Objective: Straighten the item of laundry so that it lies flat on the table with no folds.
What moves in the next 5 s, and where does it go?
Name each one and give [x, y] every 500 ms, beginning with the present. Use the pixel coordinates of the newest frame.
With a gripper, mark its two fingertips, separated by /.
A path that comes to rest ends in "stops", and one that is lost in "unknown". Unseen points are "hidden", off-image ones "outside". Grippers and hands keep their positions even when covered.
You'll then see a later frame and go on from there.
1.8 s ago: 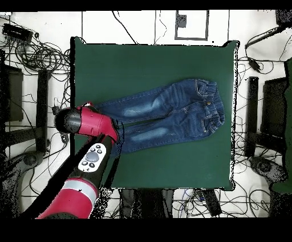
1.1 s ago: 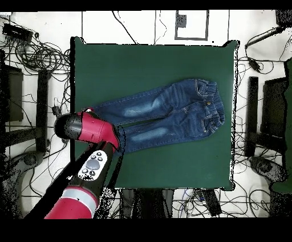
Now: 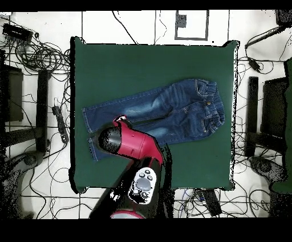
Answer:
gripper: [134, 125]/[134, 125] [135, 126]/[135, 126] [130, 131]/[130, 131] [130, 135]/[130, 135] [133, 137]/[133, 137] [132, 140]/[132, 140] [137, 144]/[137, 144] [137, 144]/[137, 144] [133, 148]/[133, 148] [131, 162]/[131, 162] [135, 163]/[135, 163]

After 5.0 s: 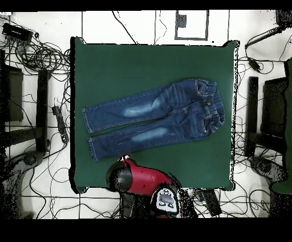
gripper: [135, 162]/[135, 162] [135, 154]/[135, 154] [137, 144]/[137, 144] [138, 134]/[138, 134] [139, 129]/[139, 129] [138, 123]/[138, 123] [138, 111]/[138, 111] [140, 103]/[140, 103] [143, 102]/[143, 102] [134, 106]/[134, 106] [122, 112]/[122, 112]

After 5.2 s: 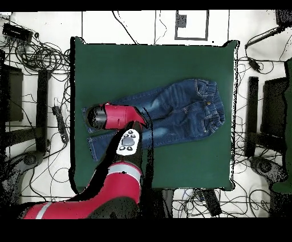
gripper: [121, 112]/[121, 112] [121, 111]/[121, 111] [115, 112]/[115, 112] [111, 111]/[111, 111] [111, 111]/[111, 111] [112, 110]/[112, 110] [130, 102]/[130, 102] [150, 97]/[150, 97] [154, 99]/[154, 99] [154, 101]/[154, 101] [159, 99]/[159, 99]

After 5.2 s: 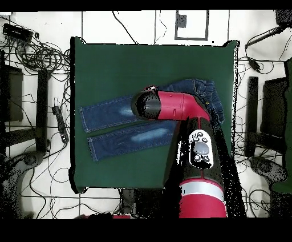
gripper: [162, 96]/[162, 96] [168, 94]/[168, 94] [173, 95]/[173, 95] [177, 95]/[177, 95] [181, 95]/[181, 95] [184, 97]/[184, 97] [181, 98]/[181, 98] [184, 96]/[184, 96] [189, 100]/[189, 100] [190, 98]/[190, 98] [194, 96]/[194, 96]

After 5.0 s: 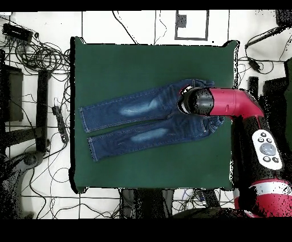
gripper: [193, 96]/[193, 96] [195, 95]/[195, 95] [198, 96]/[198, 96] [201, 99]/[201, 99] [197, 106]/[197, 106] [198, 106]/[198, 106] [209, 108]/[209, 108] [209, 107]/[209, 107] [208, 110]/[208, 110] [211, 112]/[211, 112] [214, 113]/[214, 113]

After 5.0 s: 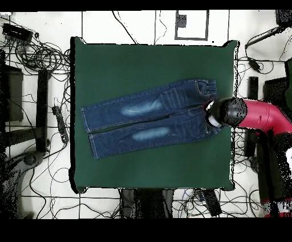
gripper: [214, 113]/[214, 113] [206, 114]/[206, 114] [196, 108]/[196, 108] [193, 103]/[193, 103] [185, 101]/[185, 101] [177, 102]/[177, 102] [176, 103]/[176, 103] [177, 105]/[177, 105] [168, 110]/[168, 110] [152, 114]/[152, 114] [154, 114]/[154, 114]

